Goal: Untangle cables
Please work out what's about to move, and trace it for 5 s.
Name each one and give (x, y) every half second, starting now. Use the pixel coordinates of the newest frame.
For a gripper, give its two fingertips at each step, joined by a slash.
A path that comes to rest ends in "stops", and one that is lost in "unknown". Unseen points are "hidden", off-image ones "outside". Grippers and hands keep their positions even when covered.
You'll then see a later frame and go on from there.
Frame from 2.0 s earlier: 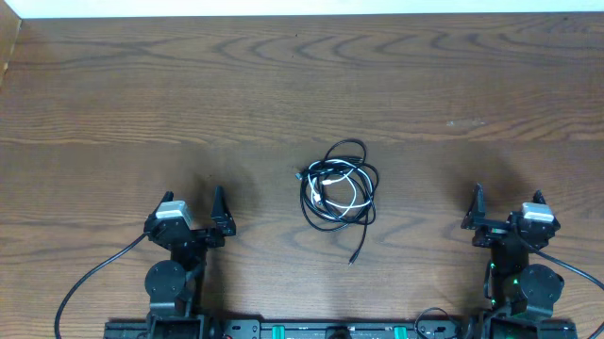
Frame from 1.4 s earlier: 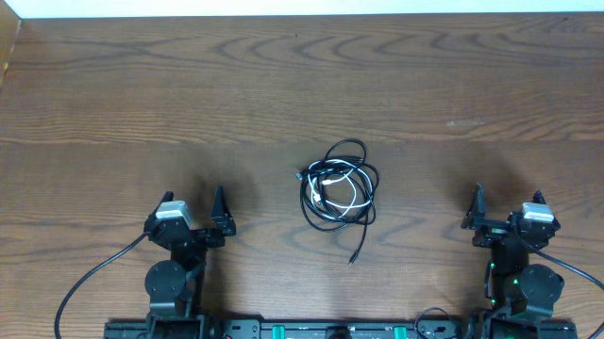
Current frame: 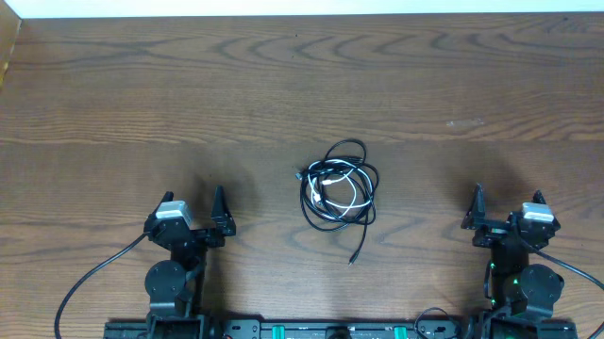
robot's left gripper: (172, 194)/(219, 190) (169, 195)/(217, 189) (165, 194)/(213, 187) (172, 181)/(220, 179) (201, 156)/(245, 155) (222, 148)/(269, 152) (262, 157)/(308, 167) (273, 169)/(316, 172) (278, 177)/(318, 176) (288, 176)/(314, 173) (316, 178)/(319, 178)

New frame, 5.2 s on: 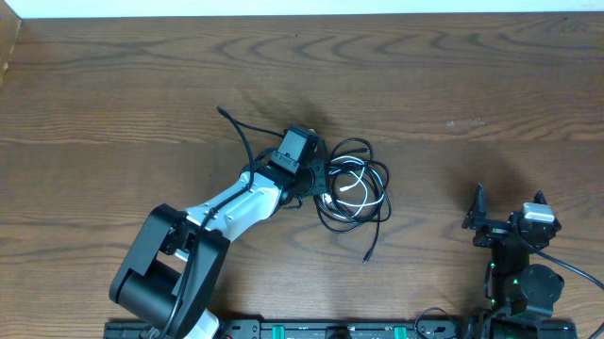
black cable: (352, 190) (302, 141) (305, 149) (307, 157) (310, 164) (312, 172) (315, 180) (315, 182) (315, 182) (291, 155) (287, 159)
white cable: (352, 186) (300, 143) (301, 153) (301, 163) (303, 173) (306, 181) (309, 190) (308, 189) (307, 186) (272, 145) (273, 155)
robot's left gripper: (319, 179)/(321, 178) (275, 116)/(276, 116) (287, 156)/(289, 156) (304, 208)/(306, 208) (287, 186)/(295, 188) (276, 150)/(309, 151) (288, 164)/(318, 162) (280, 166)/(305, 171) (287, 158)/(289, 159) (219, 145)/(221, 144) (236, 176)/(238, 175)

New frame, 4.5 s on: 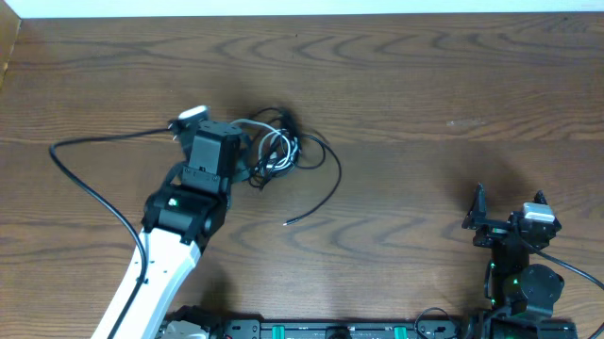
black cable: (288, 155) (287, 160) (286, 164) (286, 165) (286, 165) (287, 165) (289, 166) (291, 167) (292, 168) (292, 170) (304, 172)
white cable: (268, 146) (274, 155) (280, 164) (280, 166) (280, 166) (281, 168) (283, 169) (285, 171) (285, 172) (284, 173) (294, 176)
robot's left gripper: (215, 150)/(217, 150) (237, 177)/(239, 176) (242, 174)/(243, 173) (242, 174)/(243, 173) (242, 173)/(244, 172) (248, 174)/(250, 173) (256, 179)/(257, 177) (261, 180)/(262, 179) (272, 183)/(273, 182) stops
robot's right gripper: (480, 187)/(534, 194) (480, 187)/(534, 194) (469, 186)/(520, 190) (452, 190)/(470, 194) (447, 185)/(468, 199) (391, 177)/(414, 187) (370, 172)/(399, 183) (365, 167)/(393, 181) (335, 161)/(360, 169) (297, 167)/(315, 170) (312, 173)/(312, 173)

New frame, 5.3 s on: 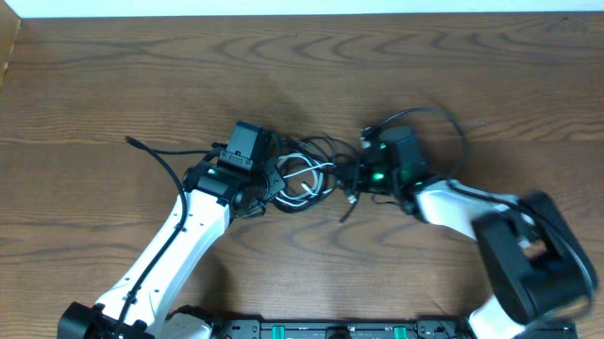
black cable: (310, 173) (347, 161) (364, 170) (355, 175) (351, 177) (349, 187) (347, 190) (368, 186) (383, 176) (346, 191) (346, 191)
white cable: (300, 177) (327, 162) (340, 173) (332, 178) (332, 178) (332, 181) (339, 176) (358, 168) (382, 155) (338, 178) (338, 178)
robot's left gripper: (268, 186)/(270, 185) (251, 183)/(253, 182) (261, 195)/(263, 194) (261, 197)/(263, 196) (262, 195)/(264, 194) (267, 190)/(268, 189) (295, 171)/(297, 170) (240, 132)/(241, 131) (227, 160)/(234, 155) (258, 150)/(277, 141) (279, 168)/(299, 161)
robot's right gripper: (341, 171)/(341, 171) (413, 152)/(413, 152) (442, 168)/(442, 168) (402, 169)/(424, 180) (363, 194)/(384, 200) (368, 196)/(392, 207) (378, 203)/(378, 203) (435, 210)/(435, 210) (414, 184)/(414, 184) (375, 195)/(381, 194) (372, 195)/(386, 191)

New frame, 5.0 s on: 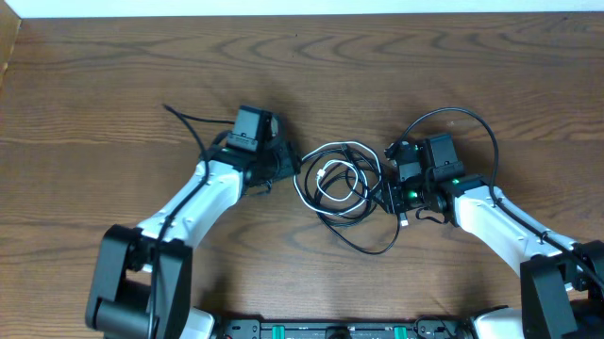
black cable: (346, 191) (346, 191) (346, 191) (345, 189) (342, 183) (339, 178) (336, 173) (333, 171) stops
white cable: (338, 178) (338, 178) (338, 178) (334, 172) (327, 160) (325, 150) (322, 139) (319, 139) stops
robot's left gripper: (279, 168)/(299, 161) (287, 179)/(296, 176) (293, 181)/(300, 179) (292, 177)/(294, 177) (253, 148)/(255, 148) (299, 149)/(300, 149) (301, 95)/(302, 95) (275, 129)/(276, 128) (306, 111)/(307, 112) (313, 98)/(314, 98) (318, 104)/(319, 104)
robot's right gripper: (372, 195)/(386, 191) (374, 193)/(389, 190) (374, 193)/(389, 190) (374, 192)/(389, 190) (374, 191)/(389, 188) (365, 179)/(387, 176) (366, 178)/(389, 176) (366, 182)/(389, 181) (367, 182)/(390, 181) (361, 158)/(384, 157) (352, 129)/(357, 130)

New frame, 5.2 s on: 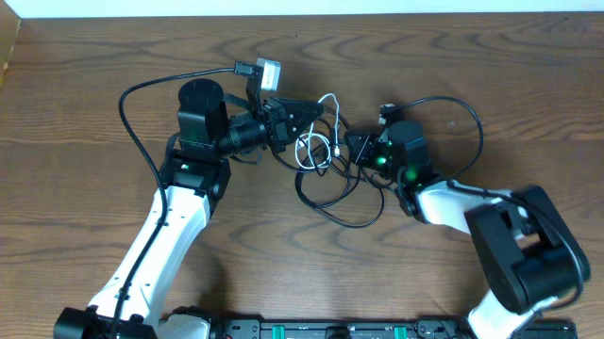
black cable: (330, 168) (331, 174) (334, 182) (341, 182) (347, 182) (347, 183) (346, 183) (342, 182) stops
white cable: (316, 140) (313, 144) (305, 146) (302, 172) (304, 175) (305, 175) (302, 177) (297, 177) stops
robot's left gripper: (320, 107)/(321, 107) (324, 101)/(324, 102) (290, 100)/(291, 99) (247, 152)/(248, 151) (235, 159)/(236, 158) stops
robot's right gripper: (346, 136)/(347, 136) (345, 148)/(345, 148) (349, 173)/(349, 173) (359, 173)/(359, 173) (362, 156)/(373, 157) (326, 172)/(345, 166) (314, 162)/(324, 162) (316, 142)/(316, 142) (335, 141)/(344, 139) (301, 173)/(319, 171) (293, 162)/(307, 161)

